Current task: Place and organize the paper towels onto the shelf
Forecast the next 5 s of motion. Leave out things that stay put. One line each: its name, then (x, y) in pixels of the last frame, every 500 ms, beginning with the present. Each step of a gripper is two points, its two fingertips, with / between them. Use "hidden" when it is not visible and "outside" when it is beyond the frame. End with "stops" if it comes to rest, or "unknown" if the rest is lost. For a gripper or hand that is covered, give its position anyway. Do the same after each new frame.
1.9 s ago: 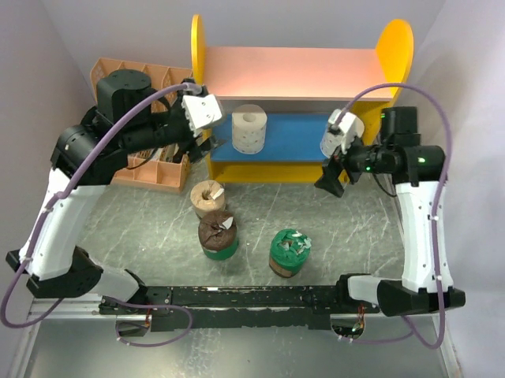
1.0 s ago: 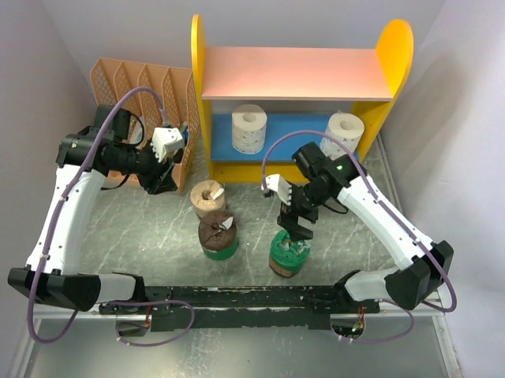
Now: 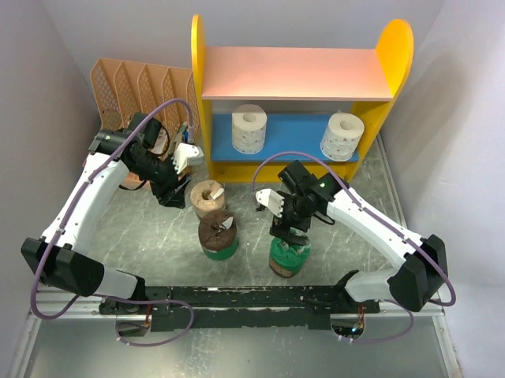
green-wrapped paper roll: (290, 253) (290, 253) (290, 253) (290, 253) (290, 254) (290, 254) (293, 230) (300, 191) (308, 136) (326, 94) (363, 77)
robot's right gripper: (290, 244)/(293, 219) (290, 247)/(293, 229) (292, 239)/(292, 237) (293, 244)/(294, 235) (295, 247)/(296, 235) (293, 241)/(293, 238) (297, 219)/(297, 215) (302, 180)/(303, 176) (301, 118)/(304, 114) (350, 89)/(355, 86) (388, 75)/(394, 73)

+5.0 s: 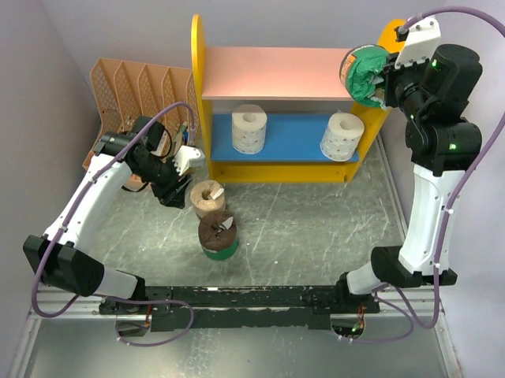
green-wrapped paper roll: (366, 76) (354, 74) (341, 84) (316, 119) (298, 205) (288, 232) (288, 224) (289, 223) (291, 220) stops
robot's left gripper: (180, 196)/(185, 207) (181, 198)/(185, 208) (184, 197)/(188, 207) (182, 195)/(187, 206) (181, 198)/(186, 208) (181, 201)/(185, 211) (181, 202)/(185, 214) (181, 204)/(186, 217) (178, 207)/(184, 219) (165, 201)/(172, 212) (161, 198)/(169, 209)
robot's right gripper: (388, 75)/(394, 74) (374, 73)/(379, 71) (361, 82)/(366, 80) (336, 98)/(340, 95) (283, 203)/(284, 200) (292, 215)/(293, 211) (291, 210)/(292, 207) (290, 208)/(294, 198) (288, 190)/(295, 176) (288, 158)/(310, 126) (304, 191)/(317, 148)

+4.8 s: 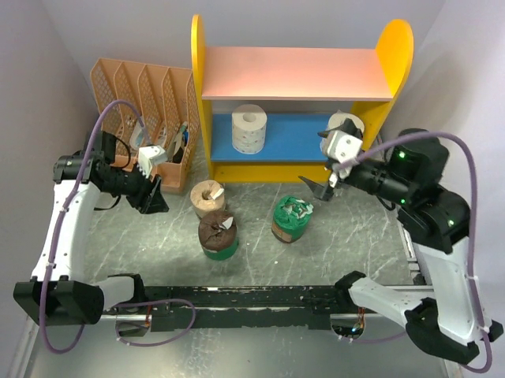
robot's left gripper: (161, 198)/(169, 208) (162, 199)/(169, 210) (161, 201)/(168, 213) (161, 204)/(168, 216) (160, 204)/(167, 217) (160, 207)/(167, 219) stops
robot's right gripper: (298, 175)/(316, 134) (302, 207)/(302, 168) (308, 224)/(295, 198) (323, 238)/(300, 218) (322, 240)/(297, 223) (317, 230)/(292, 213) (322, 223)/(300, 205) (317, 228)/(295, 211) (311, 226)/(292, 213) (304, 224)/(296, 219) (302, 224)/(297, 220)

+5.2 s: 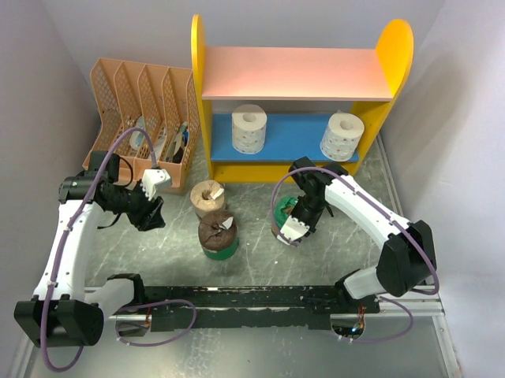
green-wrapped paper roll: (290, 219) (281, 202) (278, 178) (274, 135) (283, 106) (293, 82) (289, 75) (279, 73) (275, 71) (266, 65) (261, 61)
robot's right gripper: (303, 224)/(297, 221) (295, 208)/(290, 204) (293, 182)/(287, 179) (290, 145)/(285, 141) (303, 113)/(298, 108) (308, 95)/(303, 89) (312, 85)/(308, 79) (307, 70)/(304, 66) (300, 60)/(298, 55) (289, 51)/(285, 42) (282, 44)/(272, 19)

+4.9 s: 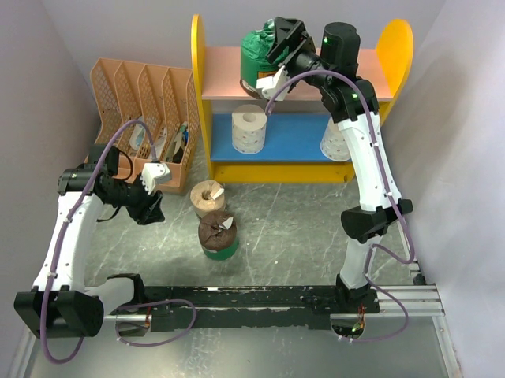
green-wrapped paper roll: (264, 61) (245, 61) (232, 61) (227, 60) stops
robot's left gripper: (158, 207)/(165, 218) (158, 206)/(165, 218) (158, 207)/(165, 218) (157, 198)/(164, 211) (159, 195)/(167, 206) (157, 195)/(166, 205) stops
robot's right gripper: (284, 45)/(274, 22) (261, 44)/(253, 17) (247, 40)/(241, 14) (298, 57)/(299, 27) (290, 179)/(278, 157) (228, 227)/(207, 215) (249, 245)/(226, 241) (241, 241)/(219, 238) (238, 236)/(218, 233) (235, 234)/(216, 231) (236, 237)/(224, 235)

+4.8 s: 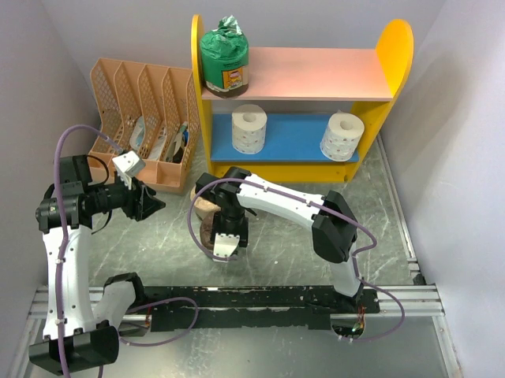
brown-topped paper roll with green base: (219, 235) (221, 235) (222, 236) (235, 219) (272, 167) (320, 115) (318, 95) (326, 78) (330, 67) (331, 65) (336, 44)
robot's right gripper: (237, 237)/(222, 235) (234, 237)/(227, 236) (234, 239)/(231, 238) (247, 221)/(243, 220) (289, 172)/(285, 170) (330, 129)/(327, 126) (336, 114)/(332, 110) (333, 93)/(330, 90) (342, 83)/(339, 79) (334, 82)/(332, 77) (330, 73)/(331, 67)

